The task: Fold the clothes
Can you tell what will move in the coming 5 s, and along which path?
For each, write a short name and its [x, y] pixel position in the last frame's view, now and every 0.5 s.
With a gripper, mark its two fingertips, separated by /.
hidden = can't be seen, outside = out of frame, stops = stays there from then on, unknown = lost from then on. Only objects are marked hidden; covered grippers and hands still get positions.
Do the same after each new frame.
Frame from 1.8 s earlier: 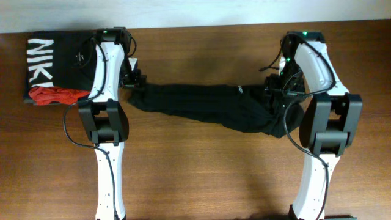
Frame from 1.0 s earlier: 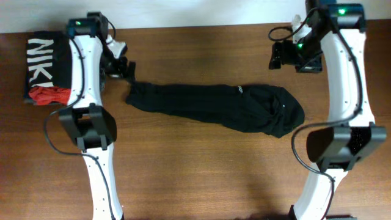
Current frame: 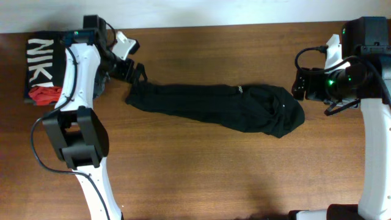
black garment: [225, 108] [225, 108] [224, 107] [216, 107] [211, 106] [215, 106] [219, 106] [219, 106] [219, 106] [222, 107] [254, 110]
robot's left gripper: [125, 75]/[147, 80] [126, 97]/[142, 98] [138, 97]/[138, 97] [110, 89]/[111, 89] [163, 89]/[165, 89] [192, 92]/[193, 92] [183, 89]/[208, 97] [134, 66]/[162, 67] [131, 69]/[160, 70] stops
robot's right gripper: [293, 89]/[328, 95] [294, 90]/[327, 95] [294, 91]/[327, 96] [295, 89]/[328, 95] [295, 89]/[328, 95] [295, 89]/[328, 95] [295, 90]/[328, 96] [268, 110]/[294, 115] [253, 117]/[277, 123] [258, 118]/[258, 118] [292, 101]/[293, 101]

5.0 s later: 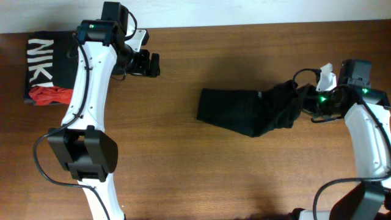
black garment: [254, 110] [231, 108] [219, 108] [222, 106] [223, 105] [224, 104] [225, 105] [227, 106] [230, 107] [211, 89] [157, 48]
robot's left gripper: [131, 72]/[159, 73] [131, 72]/[159, 73] [131, 71]/[159, 73] [131, 70]/[159, 72] [130, 67]/[158, 70] [130, 68]/[158, 71] [147, 83]/[171, 87] [186, 95]/[204, 100] [205, 99]/[219, 102] [204, 91]/[205, 91] [148, 39]/[151, 39]
robot's right gripper: [292, 101]/[293, 101] [223, 88]/[225, 88] [185, 102]/[202, 97] [219, 65]/[242, 65] [228, 91]/[229, 91] [211, 87]/[224, 88] [243, 52]/[268, 56] [257, 59]/[283, 64] [259, 61]/[285, 66] [261, 63]/[288, 67] [262, 63]/[289, 67]

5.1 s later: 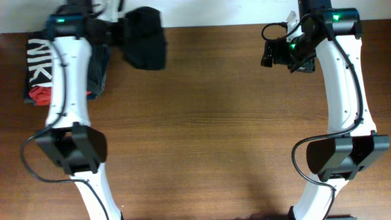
black garment: [144, 38] [63, 34] [68, 20] [70, 32] [55, 39] [53, 45] [51, 49] [50, 52] stops
robot's left gripper: [131, 35]/[134, 34] [53, 35]/[56, 34] [59, 18]/[62, 18] [62, 34]/[65, 34] [43, 44]/[46, 43] [12, 54]/[33, 45] [15, 22]/[37, 19] [52, 10]/[84, 11] [51, 49]/[78, 41] [51, 54]/[76, 42] [45, 54]/[70, 39]
robot's right gripper: [262, 63]/[289, 67] [262, 63]/[289, 68] [261, 64]/[288, 68] [260, 65]/[287, 70] [255, 64]/[282, 69] [252, 64]/[279, 67] [252, 60]/[279, 64] stops

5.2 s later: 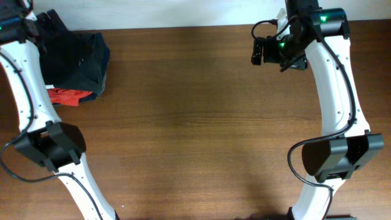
robot's left gripper: [32, 41]/[60, 25] [46, 50]/[72, 32] [47, 50]/[73, 32] [47, 50]/[74, 32] [48, 50]/[74, 32] [48, 50]/[74, 32] [48, 50]/[74, 32] [48, 50]/[74, 32] [29, 11]/[69, 2] [85, 103]/[120, 102] [100, 132]/[132, 133]
robot's right gripper: [252, 60]/[283, 63] [286, 19]/[325, 24] [292, 18]/[333, 23] [314, 28]/[359, 35] [294, 104]/[327, 109] [284, 128]/[314, 131] stops

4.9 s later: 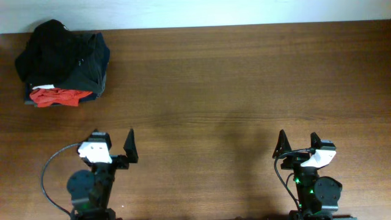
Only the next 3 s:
robot's left gripper: [99, 129]/[131, 130] [104, 138]/[136, 140] stops

